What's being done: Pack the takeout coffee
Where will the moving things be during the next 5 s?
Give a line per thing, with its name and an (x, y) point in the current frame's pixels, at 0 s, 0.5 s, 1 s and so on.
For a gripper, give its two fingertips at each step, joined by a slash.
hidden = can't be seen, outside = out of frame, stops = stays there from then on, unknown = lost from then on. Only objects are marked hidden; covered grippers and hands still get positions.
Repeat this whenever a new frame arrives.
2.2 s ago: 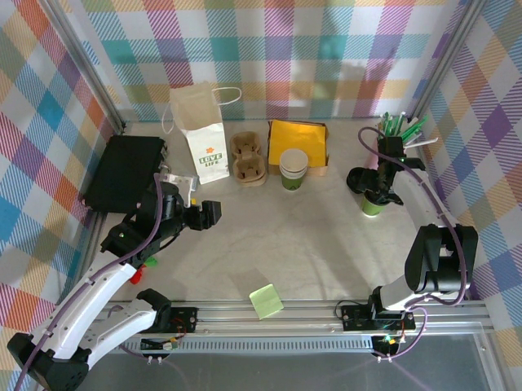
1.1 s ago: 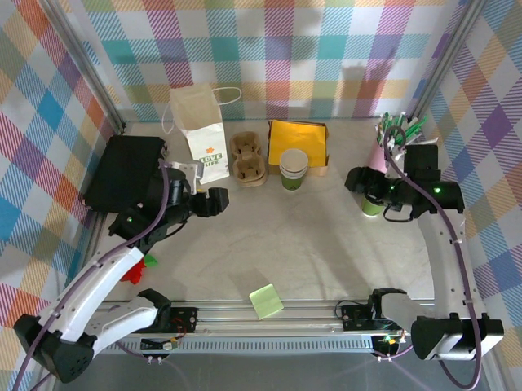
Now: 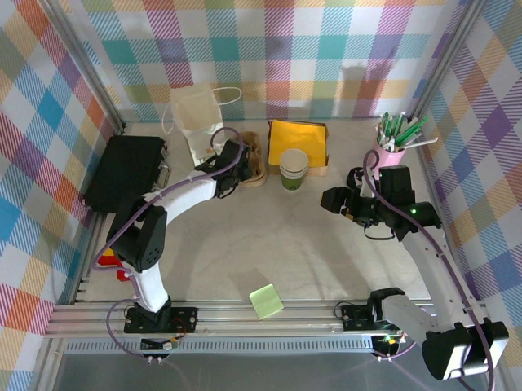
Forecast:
brown pulp cup carrier: (247, 156) (247, 156) (247, 156) (247, 156) (247, 154) (251, 147) (256, 145) (261, 165) (266, 196) (269, 210) (271, 212)
robot's left gripper: (232, 172)/(245, 167) (232, 174)/(243, 171) (235, 173)/(242, 171) (237, 172)/(240, 171) (241, 166)/(241, 166) (244, 159)/(244, 159) (239, 151)/(239, 151) (246, 178)/(246, 178) (254, 203)/(254, 203) stops
robot's right gripper: (321, 201)/(342, 211) (321, 202)/(342, 211) (321, 202)/(342, 212) (321, 202)/(342, 212) (321, 203)/(343, 212) (322, 202)/(344, 212) (324, 191)/(344, 196) (301, 188)/(321, 183) (273, 201)/(290, 190) (272, 207)/(288, 197) (274, 211)/(285, 204)

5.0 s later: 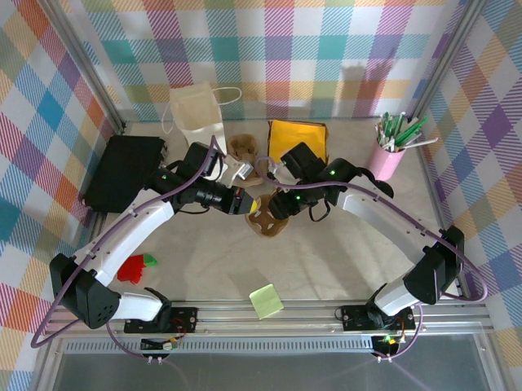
brown pulp cup carrier: (271, 212) (277, 214) (285, 221) (290, 223) (293, 224) (296, 225) (306, 218) (317, 210) (321, 199) (288, 189) (282, 190)
white paper bag: (201, 133) (201, 133) (201, 133) (201, 133) (197, 138) (190, 149) (215, 173) (247, 198) (279, 205) (281, 213) (281, 218)
robot's left gripper: (255, 207)/(255, 207) (229, 176)/(244, 177) (162, 130)/(179, 123) (166, 121)/(179, 115) (171, 121)/(175, 120) (166, 126)/(167, 126) (175, 153)/(175, 153) (226, 181)/(226, 181) (254, 189)/(254, 189) (259, 196)/(259, 196) (258, 195)/(258, 195)
robot's right gripper: (274, 211)/(285, 204) (279, 215)/(288, 209) (287, 220)/(296, 214) (291, 222)/(300, 216) (294, 224)/(303, 217) (297, 224)/(306, 217) (304, 222)/(313, 215) (322, 201)/(331, 194) (319, 193)/(328, 184) (284, 191)/(291, 182) (285, 191)/(292, 184)

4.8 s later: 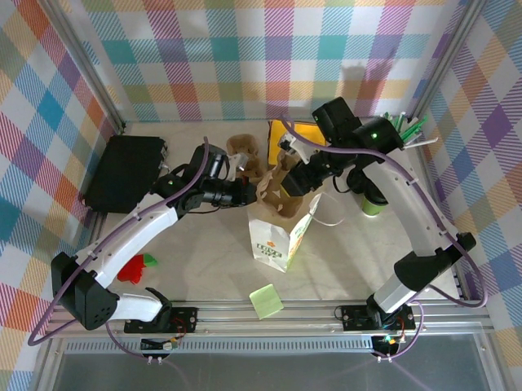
brown pulp cup carrier: (282, 187) (282, 195) (281, 194) (281, 194) (282, 195) (283, 196) (283, 196) (286, 196) (288, 196) (288, 194) (288, 189)
robot's right gripper: (283, 189)/(289, 182) (285, 200)/(292, 194) (285, 200)/(291, 194) (279, 195)/(286, 190) (282, 197)/(289, 191) (288, 202)/(295, 195) (287, 199)/(294, 194) (289, 200)/(298, 195) (291, 202)/(299, 196) (293, 199)/(301, 193) (292, 192)/(301, 188)

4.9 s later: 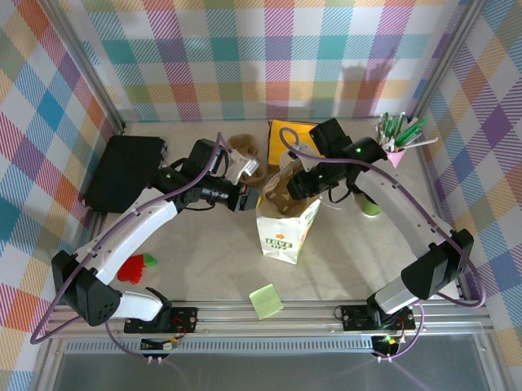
brown pulp cup carrier: (288, 190) (289, 186) (290, 187) (290, 193) (291, 200) (291, 207) (295, 209) (299, 210) (302, 212) (299, 211) (296, 210)
white paper bag: (287, 212) (288, 211) (288, 211) (290, 213) (291, 214) (293, 216) (296, 217) (299, 219) (300, 220) (295, 220) (290, 221)
robot's left gripper: (260, 201)/(261, 201) (260, 201)/(260, 202) (260, 203)/(260, 203) (259, 196)/(264, 199) (261, 195)/(268, 199) (265, 197)/(271, 200) (269, 193)/(272, 195) (270, 187)/(276, 190) (273, 188)/(275, 188) (274, 184)/(276, 185) (276, 183)/(277, 184)
robot's right gripper: (292, 192)/(301, 188) (292, 189)/(301, 185) (294, 189)/(302, 185) (295, 200)/(303, 195) (296, 209)/(303, 203) (296, 212)/(302, 203) (300, 209)/(306, 197) (301, 212)/(304, 198) (302, 213)/(305, 199) (300, 196)/(303, 182) (294, 205)/(298, 193)

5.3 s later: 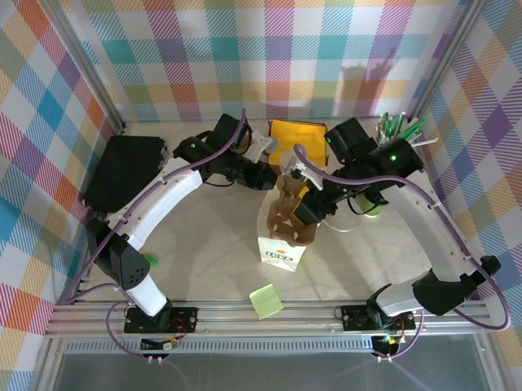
brown pulp cup carrier: (294, 209) (294, 206) (294, 202) (295, 198) (298, 200) (289, 203) (283, 203) (285, 196) (287, 182) (283, 191) (280, 197)
white paper bag: (287, 221) (288, 219) (290, 217) (288, 217) (287, 214) (281, 215) (277, 215) (271, 218) stops
robot's left gripper: (277, 184)/(278, 185) (277, 184)/(278, 185) (278, 185)/(279, 186) (275, 187)/(280, 189) (262, 176)/(275, 180) (259, 185)/(272, 189) (252, 187)/(254, 187) (254, 186)/(256, 187) (252, 184)/(260, 186) (252, 182)/(257, 184) (253, 182)/(256, 183)
robot's right gripper: (293, 216)/(296, 206) (294, 209)/(298, 202) (299, 204)/(304, 196) (299, 199)/(304, 189) (299, 204)/(303, 195) (288, 206)/(292, 197) (284, 204)/(287, 194) (279, 205)/(280, 195) (287, 184)/(289, 174) (279, 198)/(280, 192) (275, 208)/(276, 203)

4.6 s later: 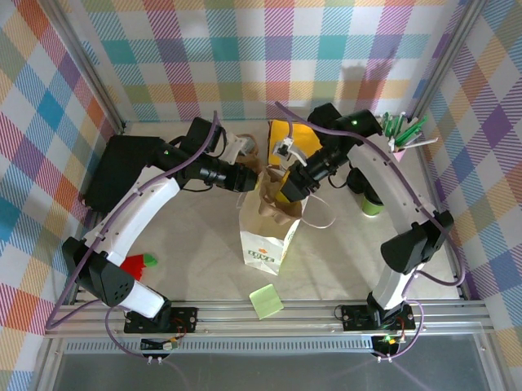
brown pulp cup carrier: (281, 194) (280, 198) (278, 201) (278, 203) (279, 204) (279, 204) (277, 204) stops
white paper bag: (270, 220) (271, 220) (272, 219) (274, 217) stops
robot's left gripper: (252, 182)/(257, 184) (253, 183)/(256, 183) (254, 183)/(257, 184) (255, 184)/(257, 185) (255, 185)/(257, 185) (254, 185)/(257, 185) (255, 184)/(257, 185) (242, 184)/(254, 186) (240, 207)/(253, 210) (248, 209)/(267, 212) (247, 221)/(263, 225)
robot's right gripper: (278, 200)/(279, 194) (275, 209)/(276, 204) (279, 203)/(281, 194) (282, 200)/(284, 190) (280, 204)/(282, 194) (279, 205)/(281, 193) (276, 203)/(278, 191) stops

